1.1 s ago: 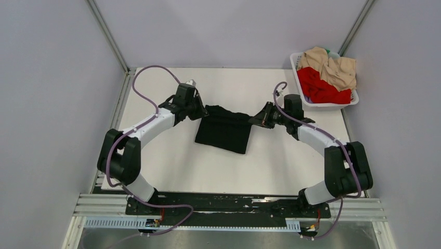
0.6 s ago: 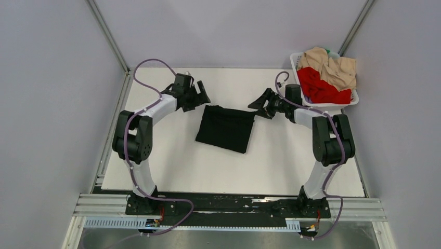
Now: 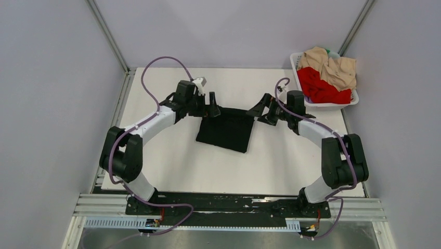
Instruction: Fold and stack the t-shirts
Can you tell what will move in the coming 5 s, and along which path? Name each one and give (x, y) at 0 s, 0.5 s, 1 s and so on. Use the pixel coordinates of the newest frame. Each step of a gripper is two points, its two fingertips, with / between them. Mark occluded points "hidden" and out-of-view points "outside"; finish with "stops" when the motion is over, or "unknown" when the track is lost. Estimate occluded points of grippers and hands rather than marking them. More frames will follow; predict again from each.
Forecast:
folded black t-shirt: (225, 129) (225, 128) (223, 126) (217, 124) (213, 121) (212, 119) (212, 119) (210, 117) (184, 99) (153, 89) (150, 88)
robot's left gripper: (203, 112)/(219, 112) (206, 108)/(216, 110) (213, 105)/(213, 105) (201, 102)/(201, 102) (197, 104)/(197, 104) (184, 109)/(199, 105) (181, 119)/(195, 116) (192, 116)/(192, 116) (167, 95)/(167, 95) (136, 81)/(137, 81) (129, 79)/(145, 78)
robot's right gripper: (248, 112)/(258, 118) (249, 112)/(259, 116) (248, 111)/(249, 111) (242, 107)/(242, 108) (237, 106)/(237, 106) (235, 97)/(248, 103) (251, 120)/(265, 125) (264, 129)/(280, 135) (271, 131)/(288, 138) stops

